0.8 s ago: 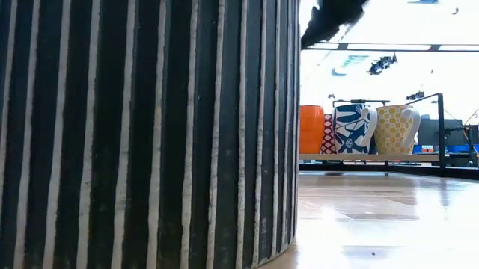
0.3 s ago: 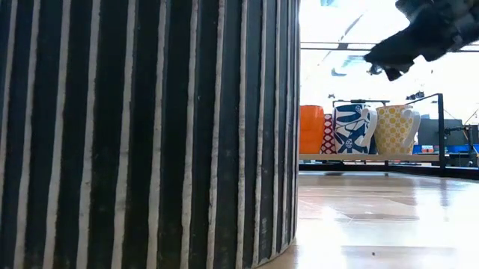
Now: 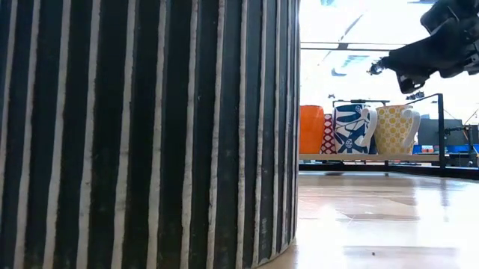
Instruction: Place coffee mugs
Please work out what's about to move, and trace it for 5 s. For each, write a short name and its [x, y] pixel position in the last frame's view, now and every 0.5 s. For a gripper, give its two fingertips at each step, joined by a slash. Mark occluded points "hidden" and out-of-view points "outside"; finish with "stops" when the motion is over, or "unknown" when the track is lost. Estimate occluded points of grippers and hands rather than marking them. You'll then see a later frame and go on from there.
robot's left gripper: [69, 68]/[69, 68] [69, 68]/[69, 68] [69, 68]/[69, 68] [69, 68]/[69, 68] [103, 51]/[103, 51] outside [125, 2]/[125, 2] [124, 19]/[124, 19] [126, 25]/[126, 25] stops
robot's right gripper: [388, 57]/[382, 62] [388, 55]/[383, 60] [378, 64]/[374, 70] stops

